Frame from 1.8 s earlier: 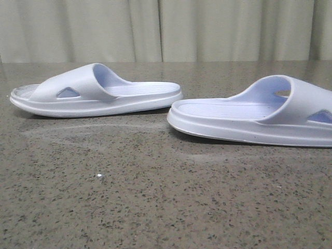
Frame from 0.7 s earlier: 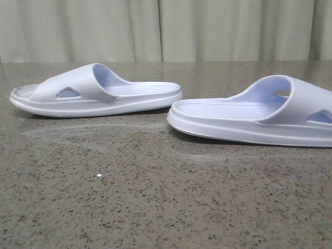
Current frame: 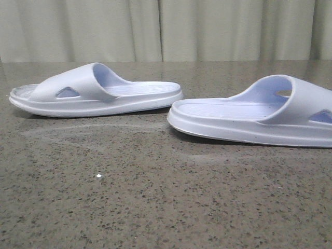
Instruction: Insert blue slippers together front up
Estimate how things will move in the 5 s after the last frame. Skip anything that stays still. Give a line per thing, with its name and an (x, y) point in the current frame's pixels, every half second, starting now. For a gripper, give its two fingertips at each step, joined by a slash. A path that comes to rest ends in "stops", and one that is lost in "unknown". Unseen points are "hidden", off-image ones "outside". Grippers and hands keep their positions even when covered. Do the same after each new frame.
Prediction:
pale blue slipper: (95, 95) (95, 95) (95, 95) (95, 95) (95, 95) (95, 95) (95, 95) (95, 92) (90, 73) (86, 54) (85, 36)
left gripper: outside outside outside outside (15, 45)/(0, 81) (23, 60)/(0, 96) (40, 76)/(3, 112) (47, 69)/(12, 103) (34, 46)/(7, 74) (21, 24)/(3, 44) (10, 6)/(0, 20)

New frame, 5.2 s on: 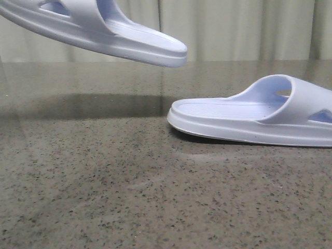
pale blue slipper: (90, 29) (92, 30) (92, 31) (92, 30) (92, 28) (100, 21) (125, 10) (169, 6) (185, 7) (189, 8) (188, 8)
pale blue slipper: (266, 115) (266, 115) (264, 115) (261, 113) (280, 46) (226, 1) hidden hidden hidden hidden hidden

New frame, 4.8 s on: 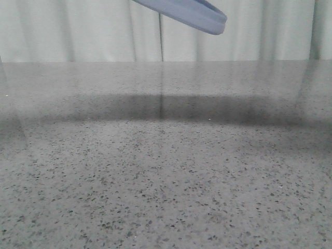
pale blue slipper: (183, 9) (197, 7) (150, 39) (137, 88) (134, 104) (134, 113) stops
pale blue slipper: hidden hidden (236, 25) (232, 64) (229, 85) (223, 88) (222, 88) stops
left gripper: outside outside (59, 8)/(44, 28) (63, 57)/(48, 75) (64, 68)/(43, 95) (53, 75)/(24, 115) outside outside outside outside outside

